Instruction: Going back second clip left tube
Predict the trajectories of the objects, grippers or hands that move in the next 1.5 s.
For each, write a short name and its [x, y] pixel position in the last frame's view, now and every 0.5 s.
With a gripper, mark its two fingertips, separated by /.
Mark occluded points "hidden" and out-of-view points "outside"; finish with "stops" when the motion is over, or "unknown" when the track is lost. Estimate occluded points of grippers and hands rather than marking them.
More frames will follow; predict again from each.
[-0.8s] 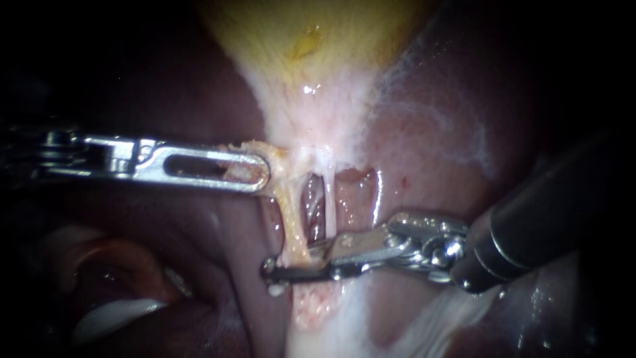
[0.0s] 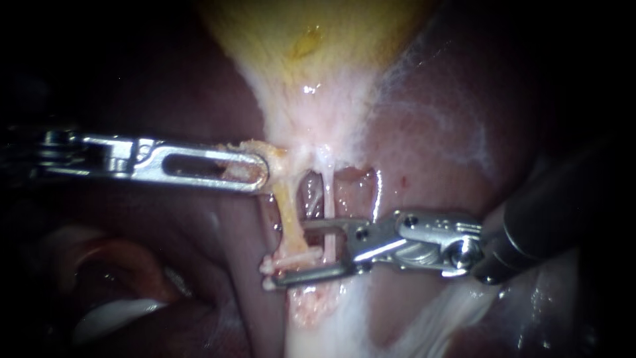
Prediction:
left gripper: [268, 173]/[266, 166] [267, 173]/[265, 166] [267, 173]/[265, 166] [282, 175]/[280, 168]
right gripper: [282, 227]/[275, 283] [319, 209]/[317, 268] [364, 182]/[365, 243] [384, 172]/[386, 234]

